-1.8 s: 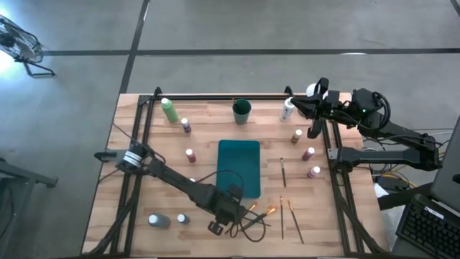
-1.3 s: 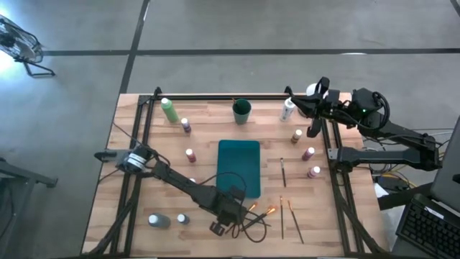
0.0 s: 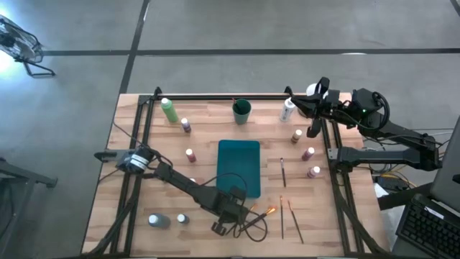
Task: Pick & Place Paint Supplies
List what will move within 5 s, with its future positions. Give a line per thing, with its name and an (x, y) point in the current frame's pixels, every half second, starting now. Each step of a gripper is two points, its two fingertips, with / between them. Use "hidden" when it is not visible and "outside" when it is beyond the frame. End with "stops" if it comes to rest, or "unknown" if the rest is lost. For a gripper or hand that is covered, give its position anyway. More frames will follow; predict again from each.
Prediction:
thin black paintbrush: (249, 222) (252, 217) (247, 200) (244, 187) (242, 193) (240, 198) (239, 195) (239, 187) (239, 180) stops
robot's left gripper: (236, 213)/(236, 214) (235, 204)/(235, 204) (233, 180)/(233, 180) (230, 175)/(230, 175) (226, 183)/(226, 183) (222, 185)/(222, 185) (222, 184)/(222, 184) (224, 173)/(224, 173) (225, 168)/(225, 168) stops
robot's right gripper: (290, 99)/(290, 99) (289, 101)/(289, 101) (286, 108)/(286, 108) (279, 122)/(279, 122) (268, 125)/(268, 125) (269, 131)/(269, 131) (259, 143)/(259, 141) (254, 169)/(250, 164) (243, 170)/(240, 166) (238, 169)/(234, 163) (239, 174)/(236, 170)

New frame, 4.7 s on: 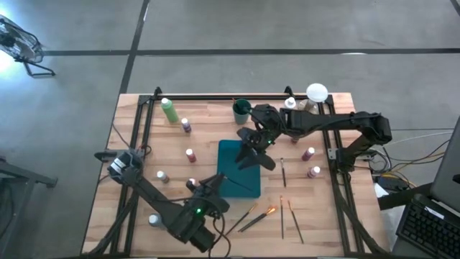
thin black paintbrush: (239, 184) (239, 178) (240, 174) (240, 170) (240, 171) (240, 171) (240, 170) (240, 170) (244, 167) (238, 138) (239, 111)
robot's left gripper: (223, 172)/(223, 172) (224, 166)/(224, 166) (225, 161)/(225, 161) (226, 157)/(226, 157) (226, 158)/(226, 158) (226, 158)/(226, 158) (226, 158)/(226, 158) (226, 158)/(226, 158) (222, 157)/(219, 157) (198, 148)/(200, 154) (194, 166)/(199, 171)
robot's right gripper: (239, 169)/(235, 164) (238, 173)/(234, 168) (236, 173)/(232, 167) (235, 172)/(232, 168) (238, 174)/(234, 168) (235, 168)/(232, 163) (230, 169)/(227, 163) (227, 166)/(227, 166) (233, 165)/(233, 165) (229, 133)/(229, 132) (229, 99)/(229, 99)

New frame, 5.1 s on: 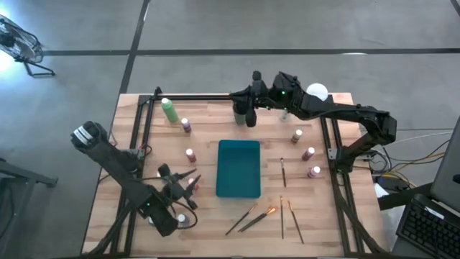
robot's left gripper: (197, 170)/(201, 176) (216, 204)/(214, 211) (212, 201)/(211, 207) stops
robot's right gripper: (229, 96)/(229, 96) (234, 88)/(235, 88) (237, 85)/(237, 85) (235, 83)/(235, 83) (236, 87)/(236, 87) (232, 97)/(232, 97) (232, 100)/(232, 100) (234, 103)/(234, 103) (233, 105)/(234, 103) (235, 100)/(238, 96) (246, 106)/(247, 103)

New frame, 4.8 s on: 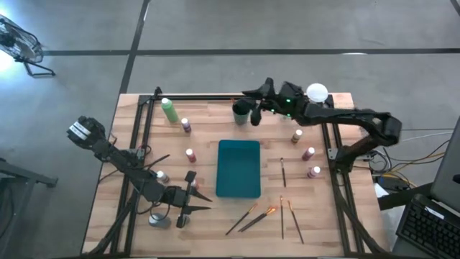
robot's right gripper: (239, 99)/(242, 94) (255, 133)/(255, 132) (272, 163)/(272, 163) (282, 156)/(282, 156) (287, 160)/(287, 160) (285, 159)/(286, 158) (281, 159)/(287, 155) (279, 158)/(285, 154) (279, 162)/(285, 158) (278, 160)/(282, 158) (279, 160)/(280, 159)

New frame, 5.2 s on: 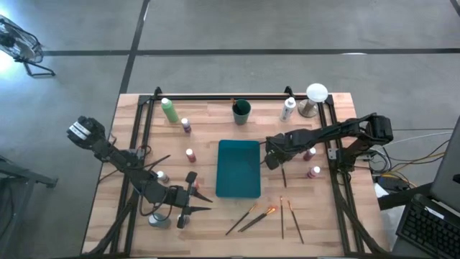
short dark-bristled paintbrush: (283, 173) (273, 150) (264, 127) (254, 107) (247, 99) (241, 100) (240, 103) (240, 106) (239, 107) (239, 108) hidden
robot's right gripper: (279, 160)/(280, 160) (274, 159)/(274, 159) (266, 128)/(266, 128) (249, 97)/(249, 97) (248, 89)/(248, 89) (235, 87)/(235, 87) (234, 92)/(234, 92) (235, 100)/(235, 100) (236, 103)/(236, 103) stops

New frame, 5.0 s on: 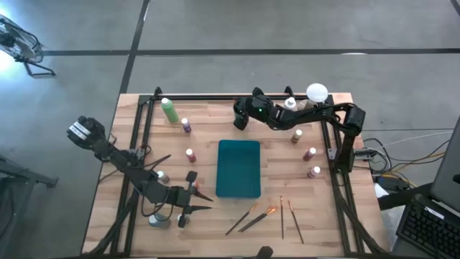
robot's right gripper: (234, 104)/(235, 101) (237, 99)/(240, 94) (247, 100)/(248, 98) (261, 129)/(261, 129) (279, 160)/(279, 160) (292, 181)/(293, 180) (290, 196)/(294, 192) (288, 202)/(293, 196) (286, 203)/(290, 199) stops

